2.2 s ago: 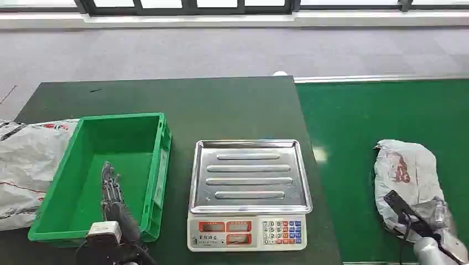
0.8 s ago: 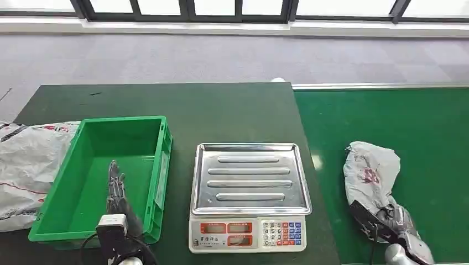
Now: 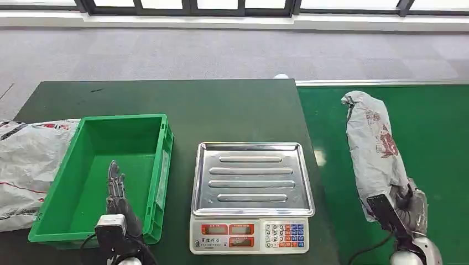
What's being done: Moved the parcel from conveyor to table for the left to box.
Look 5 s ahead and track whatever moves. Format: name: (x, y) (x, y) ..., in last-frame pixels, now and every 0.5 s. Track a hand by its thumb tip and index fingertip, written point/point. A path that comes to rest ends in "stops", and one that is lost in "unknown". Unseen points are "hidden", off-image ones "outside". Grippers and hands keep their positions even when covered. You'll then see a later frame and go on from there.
grey plastic parcel with dark red print: (376, 155) (381, 150) (338, 124) (229, 133) (219, 164) (220, 166) (221, 167) (221, 167) (229, 163) (229, 160) (218, 157)
grey plastic parcel with bright red logo: hidden hidden hidden hidden hidden (467, 154) (465, 159) (463, 168) (460, 178) (457, 183) (454, 187)
left robot hand: (122, 199)/(114, 163) (122, 199)/(114, 163) (122, 196)/(113, 159) (121, 190)/(109, 156) (122, 191)/(110, 157) (116, 195)/(96, 161) (152, 188)/(126, 150) (218, 177)/(192, 132) (239, 177)/(232, 138) (236, 170)/(232, 148) (226, 165)/(220, 148)
right robot hand: (393, 193)/(407, 182) (397, 190)/(412, 179) (360, 156)/(372, 143) (267, 153)/(271, 135) (248, 175)/(251, 147) (246, 193)/(264, 146) (256, 215)/(281, 157) (275, 239)/(303, 171) (278, 237)/(305, 165) (279, 230)/(305, 157) (280, 228)/(307, 155)

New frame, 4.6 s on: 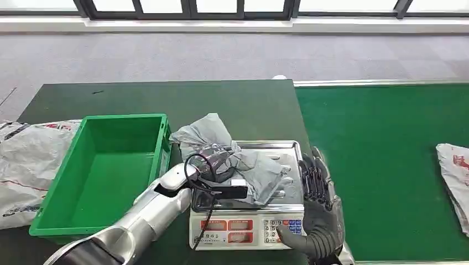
grey plastic parcel with dark red print: (229, 160) (215, 157) (176, 126) (127, 93) (115, 111) (125, 131) (135, 136) (138, 140) stops
grey plastic parcel with bright red logo: (456, 184) (454, 188) (451, 190) (448, 191) (445, 192) (442, 192) (438, 193) (434, 194) (429, 195) (423, 194) (416, 194)
left robot hand: (234, 168)/(232, 150) (224, 165)/(217, 147) (181, 132)/(155, 121) (130, 97)/(103, 95) (118, 109)/(98, 106) (124, 122)/(105, 117) (102, 141)/(75, 122) (86, 175)/(59, 142) (78, 200)/(62, 153) (72, 207)/(69, 149) (76, 201)/(75, 143)
right robot hand: (279, 228)/(305, 155) (280, 228)/(307, 155) (283, 232)/(313, 163) (281, 233)/(311, 164) (281, 233)/(309, 163) (282, 231)/(311, 163) (282, 227)/(311, 165) (280, 218)/(311, 164) (315, 197)/(353, 156) (378, 189)/(417, 155) (402, 196)/(434, 165)

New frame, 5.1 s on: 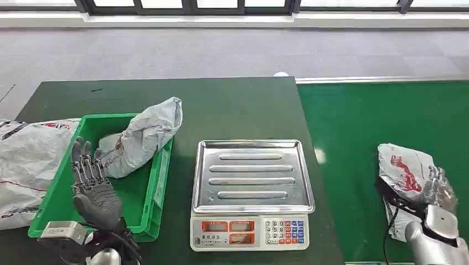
grey plastic parcel with bright red logo: (415, 194) (410, 195) (403, 195) (395, 196) (385, 192) (353, 157) (354, 149) (363, 128) (304, 94) (249, 127) (220, 148)
left robot hand: (78, 199)/(76, 142) (84, 196)/(82, 142) (88, 194)/(86, 141) (94, 189)/(93, 139) (95, 189)/(93, 140) (84, 198)/(82, 149) (82, 199)/(80, 149) (85, 194)/(84, 145) (92, 188)/(92, 140) (94, 189)/(92, 144) (94, 190)/(91, 147)
right robot hand: (402, 198)/(432, 168) (388, 201)/(412, 174) (383, 203)/(402, 184) (382, 212)/(401, 198) (375, 214)/(394, 204) (350, 184)/(364, 173) (349, 176)/(363, 165) (358, 157)/(372, 145) (304, 131)/(319, 119) (258, 159)/(267, 143) (232, 178)/(242, 149)

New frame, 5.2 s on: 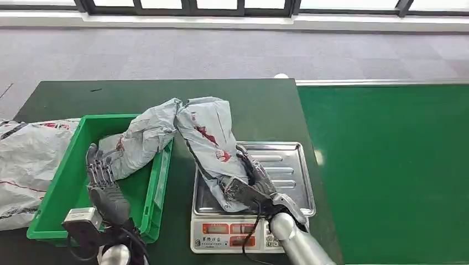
grey plastic parcel with bright red logo: (215, 154) (216, 157) (219, 160) (219, 160) (227, 162) (232, 163) (230, 166) (221, 160) (203, 151) (149, 143) (106, 136)
plump grey plastic parcel: hidden hidden hidden hidden hidden hidden (468, 163) (466, 167) (464, 174) (462, 183) (460, 191)
left robot hand: (94, 191)/(91, 148) (94, 193)/(90, 149) (92, 195)/(75, 152) (192, 172)/(173, 123) (231, 176)/(228, 134) (234, 176)/(239, 151) (232, 171)/(237, 155) (227, 164)/(226, 148) (211, 156)/(205, 138) (158, 148)/(143, 127) (116, 136)/(95, 123)
right robot hand: (227, 182)/(239, 146) (226, 195)/(240, 152) (255, 212)/(266, 159) (307, 228)/(311, 161) (320, 236)/(319, 158) (322, 241)/(320, 159) (324, 241)/(320, 157) (325, 241)/(321, 158) (324, 241)/(322, 159) (323, 242)/(322, 161) (320, 241)/(320, 161)

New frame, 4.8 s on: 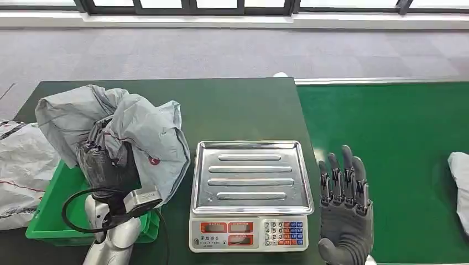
grey plastic parcel with bright red logo: (116, 139) (90, 130) (103, 135) (111, 151) (113, 173) (113, 173) (113, 173) (113, 173) (113, 173) (111, 175) (108, 176)
plump grey plastic parcel: (461, 189) (458, 194) (455, 196) (452, 198) (449, 200) (446, 201) (444, 201) (441, 202) (438, 204) (413, 198) (384, 190)
left robot hand: (127, 143)/(106, 121) (100, 126)/(79, 127) (108, 127)/(76, 114) (110, 138)/(73, 112) (105, 164)/(75, 130) (101, 190)/(83, 147) (92, 193)/(83, 145) (87, 196)/(84, 144) (95, 194)/(90, 145) (97, 195)/(92, 148) (97, 195)/(93, 150)
right robot hand: (322, 243)/(322, 162) (316, 239)/(316, 160) (312, 235)/(312, 159) (305, 235)/(305, 161) (304, 221)/(314, 157) (327, 193)/(358, 148) (385, 212)/(415, 188) (433, 227)/(461, 220) (439, 230)/(463, 220) (413, 222)/(434, 211) (379, 211)/(398, 199)

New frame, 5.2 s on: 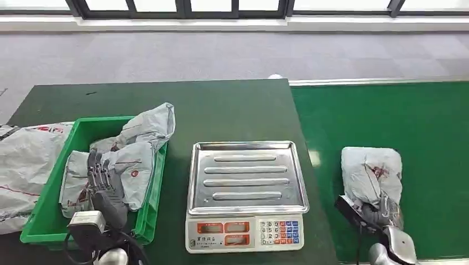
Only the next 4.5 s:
plump grey plastic parcel: (372, 187) (373, 191) (373, 195) (372, 185) (369, 152) (366, 119) (325, 114) (261, 126) (196, 138) (189, 169)
left robot hand: (97, 195)/(93, 151) (99, 193)/(95, 149) (101, 190)/(97, 147) (103, 186)/(99, 144) (105, 182)/(101, 141) (108, 177)/(104, 137) (112, 173)/(109, 133) (117, 169)/(115, 130) (122, 164)/(121, 127) (119, 178)/(112, 137)
right robot hand: (366, 207)/(384, 195) (380, 209)/(398, 187) (394, 211)/(411, 179) (401, 196)/(417, 157) (398, 156)/(411, 113) (394, 115)/(405, 69) (350, 101)/(355, 57) (280, 106)/(275, 67) (210, 110)/(195, 76) (208, 159)/(206, 116)

